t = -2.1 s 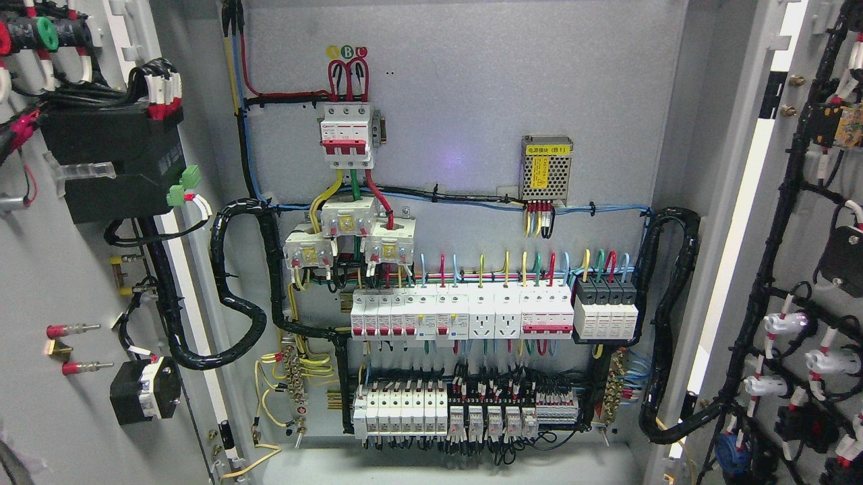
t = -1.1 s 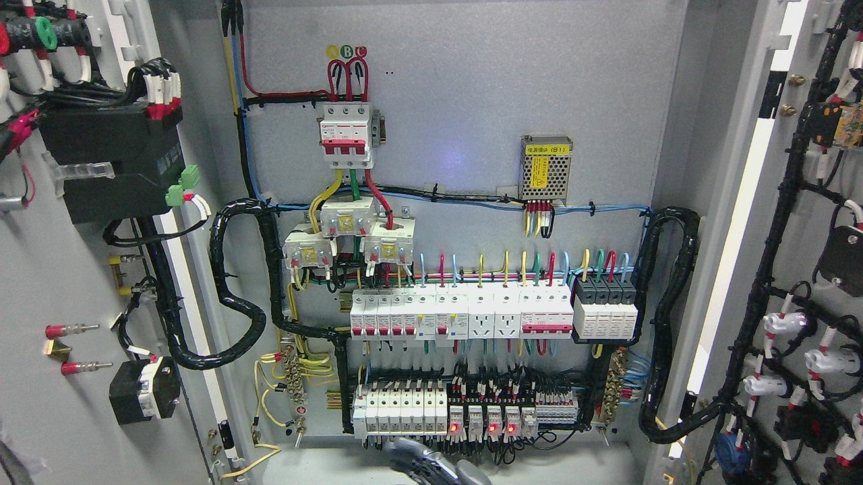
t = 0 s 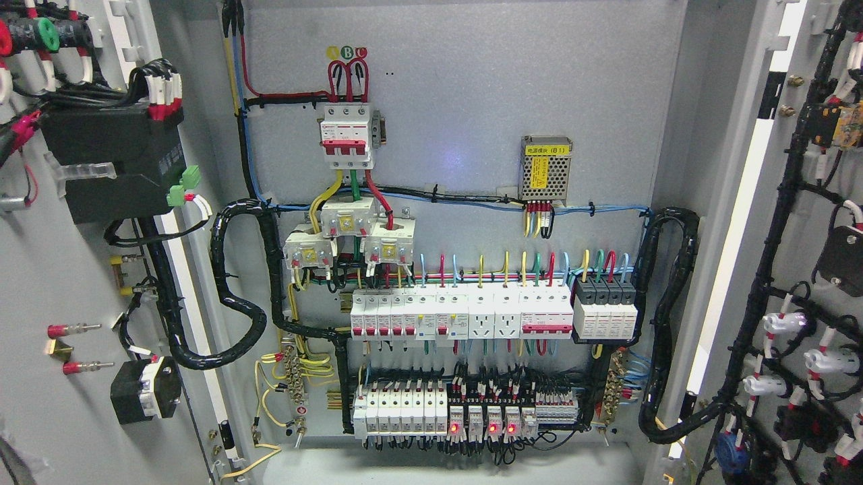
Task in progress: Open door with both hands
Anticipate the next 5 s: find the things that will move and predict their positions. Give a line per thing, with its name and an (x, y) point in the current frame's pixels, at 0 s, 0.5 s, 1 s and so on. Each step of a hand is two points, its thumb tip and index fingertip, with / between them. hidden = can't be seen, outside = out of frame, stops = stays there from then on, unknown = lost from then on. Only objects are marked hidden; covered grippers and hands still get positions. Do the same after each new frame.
grey cabinet door with black meter: (92, 249) (92, 249) (92, 249) (92, 249) (92, 249) (92, 249) (91, 251) (88, 254) (86, 257) (83, 261) (80, 265)
left robot hand: outside outside outside outside outside outside outside outside (177, 478)/(158, 458) (141, 477)/(121, 457) (83, 477)/(62, 456)
right robot hand: outside outside outside (712, 484)/(715, 462) (744, 484)/(751, 465) (768, 484)/(774, 453) (778, 482)/(783, 443) outside outside outside outside

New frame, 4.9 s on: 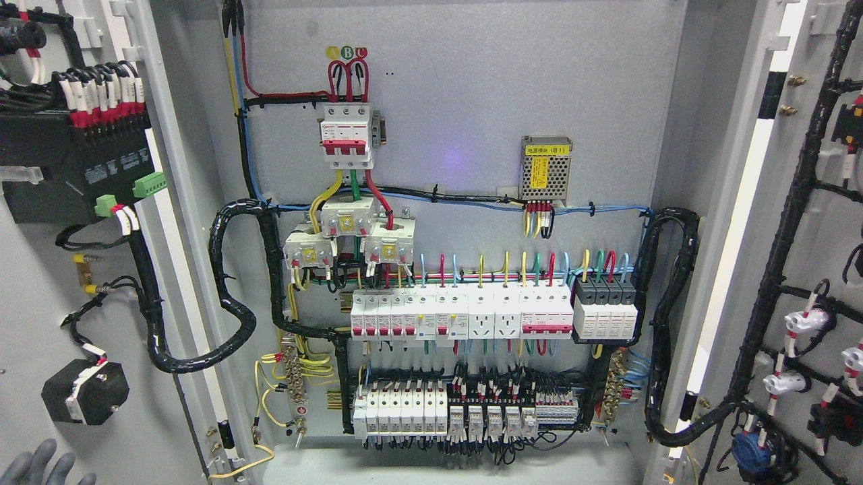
left robot hand: (92, 476)/(70, 455) (43, 484)/(27, 457) outside outside outside outside outside outside outside outside outside

